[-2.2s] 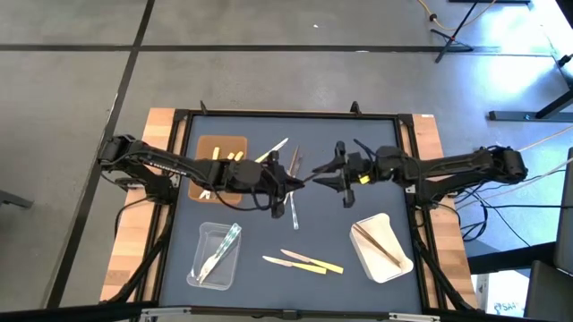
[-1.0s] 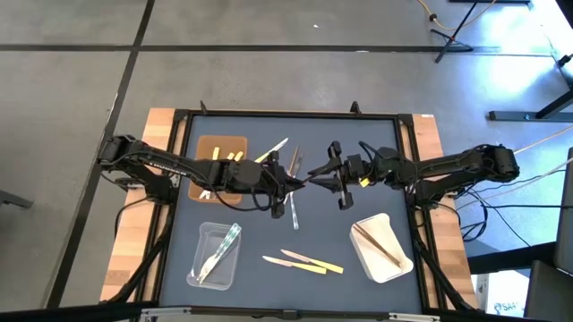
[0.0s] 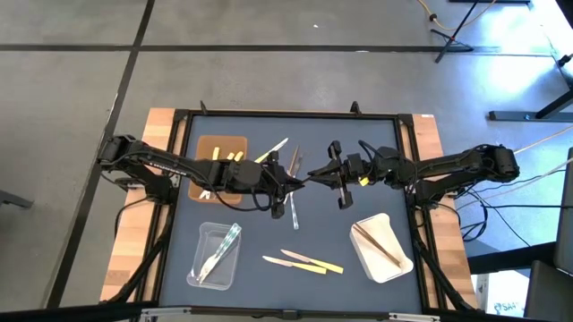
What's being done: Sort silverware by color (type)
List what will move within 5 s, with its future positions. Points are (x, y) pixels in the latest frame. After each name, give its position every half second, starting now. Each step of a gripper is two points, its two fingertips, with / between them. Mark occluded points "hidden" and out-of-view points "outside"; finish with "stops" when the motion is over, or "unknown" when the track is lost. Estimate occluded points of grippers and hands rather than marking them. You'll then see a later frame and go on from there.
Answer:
dark wooden knife: (312, 176) (312, 177) (316, 186) (337, 211) (369, 241) (376, 246) (379, 248) (381, 248) stops
robot's left gripper: (304, 183)/(304, 184) (302, 179)/(304, 186) (298, 182)/(300, 189) (298, 182)/(299, 189) (298, 182)/(299, 189) (297, 182)/(299, 189) (297, 182)/(298, 189) (297, 182)/(298, 189) (297, 182)/(299, 189) (297, 183)/(299, 190) (297, 190)/(298, 197)
robot's right gripper: (309, 177)/(309, 177) (310, 175)/(310, 175) (314, 175)/(314, 175) (330, 198)/(330, 197) (355, 228)/(355, 228) (365, 237)/(365, 236) (362, 240)/(362, 240) (362, 238)/(362, 238) (361, 238)/(361, 237) stops

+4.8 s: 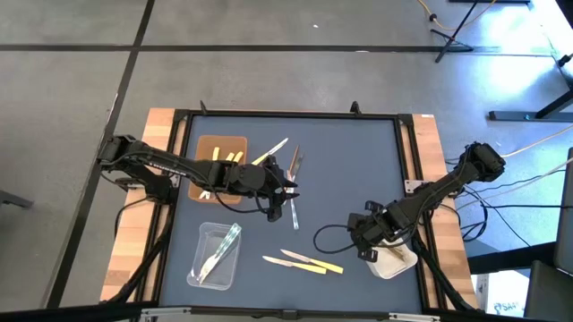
robot's left gripper: (297, 187)/(298, 194) (298, 197)/(298, 206) (302, 205)/(302, 217) (306, 220)/(304, 233) (326, 244)/(325, 257) (322, 265)/(320, 277) (309, 263)/(306, 273) (301, 261)/(298, 272) (300, 263)/(298, 272) (299, 265)/(298, 269) (300, 266)/(300, 267)
robot's right gripper: (359, 238)/(360, 233) (360, 240)/(361, 235) (360, 239)/(360, 234) (360, 237)/(361, 231) (358, 230)/(359, 225) (353, 217)/(354, 211) stops

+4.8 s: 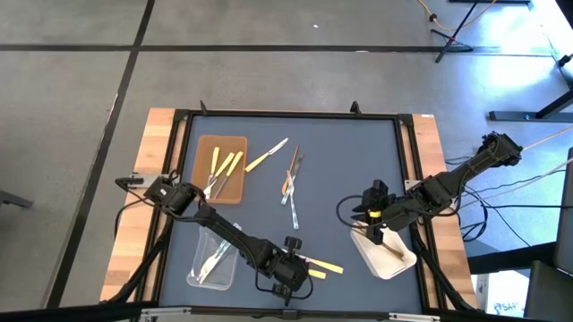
yellow-handled knife: (295, 267) (301, 266) (308, 264) (306, 249) (290, 222) (273, 202) (254, 189) (235, 175) (221, 169) (217, 172) (217, 173)
robot's left gripper: (299, 266)/(299, 267) (305, 267)/(305, 269) (311, 263)/(311, 265) (310, 248)/(310, 250) (292, 222)/(292, 224) (279, 188)/(279, 190) (240, 161)/(241, 163) (229, 156)/(230, 157) (224, 159)/(225, 160) (219, 166)/(220, 167) (219, 167)/(220, 168)

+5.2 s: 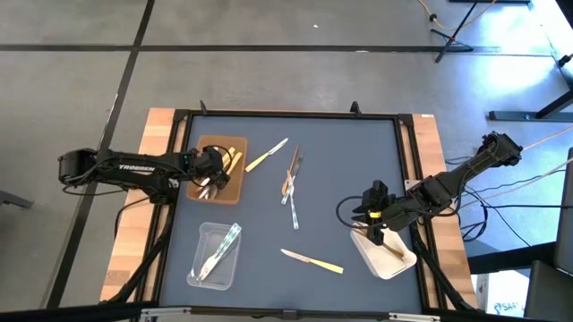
robot's left gripper: (219, 167)/(220, 168) (218, 167)/(220, 169) (217, 166)/(222, 170) (216, 165)/(222, 170) (221, 162)/(227, 167) (228, 159)/(234, 164) (234, 156)/(240, 162) (236, 161)/(242, 167) (237, 165)/(243, 171) stops
robot's right gripper: (352, 219)/(353, 213) (352, 219)/(353, 213) (352, 219)/(353, 213) (352, 219)/(353, 213) (352, 219)/(353, 214) (352, 219)/(353, 214) (350, 228)/(351, 222) (338, 247)/(338, 241) (334, 269)/(332, 264) (328, 269)/(328, 258) (319, 268)/(319, 257)

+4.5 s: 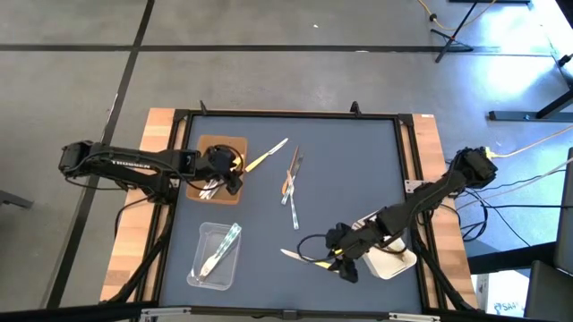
yellow-handled knife: (312, 261) (312, 261) (312, 261) (312, 261) (312, 261) (312, 260) (312, 259) (311, 260) (306, 258) (298, 253) (290, 249)
robot's left gripper: (238, 166)/(243, 173) (238, 168)/(243, 175) (238, 170)/(243, 176) (238, 170)/(243, 176) (238, 169)/(243, 176) (238, 169)/(243, 175) (238, 169)/(243, 175) (238, 169)/(243, 175) (241, 169)/(246, 176) (248, 174)/(252, 181) (261, 183)/(262, 189)
robot's right gripper: (328, 269)/(328, 258) (319, 268)/(319, 257) (317, 266)/(317, 255) (317, 266)/(317, 255) (317, 265)/(318, 254) (318, 265)/(318, 255) (318, 261)/(319, 259) (318, 262)/(318, 260) (316, 265)/(316, 263) (309, 261)/(308, 259) (299, 249)/(298, 247)

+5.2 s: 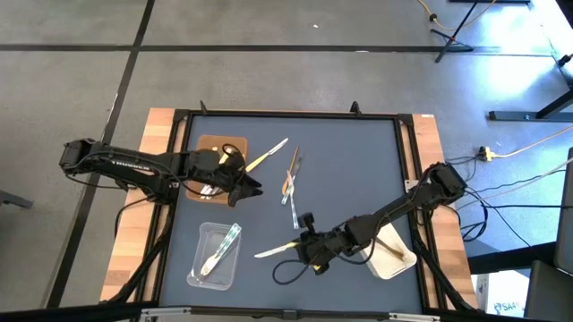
yellow-handled knife: (286, 247) (282, 247) (278, 247) (276, 248) (277, 248) (269, 242) (268, 241) (267, 240) (267, 240) (267, 239) (270, 230)
robot's left gripper: (262, 187)/(262, 193) (260, 201)/(261, 205) (267, 222)/(269, 226) (277, 237)/(280, 241) (274, 236)/(277, 241) (274, 237)/(277, 242) (274, 237)/(277, 242) (275, 238)/(276, 241) (275, 239)/(275, 240) stops
robot's right gripper: (294, 244)/(294, 242) (287, 237)/(286, 236) (284, 241)/(283, 239) (283, 243)/(282, 241) (284, 243)/(283, 242) (277, 237)/(277, 235) (276, 234)/(275, 232) (276, 234)/(275, 232) (276, 234)/(275, 232) (277, 237)/(275, 232) (280, 235)/(277, 226)

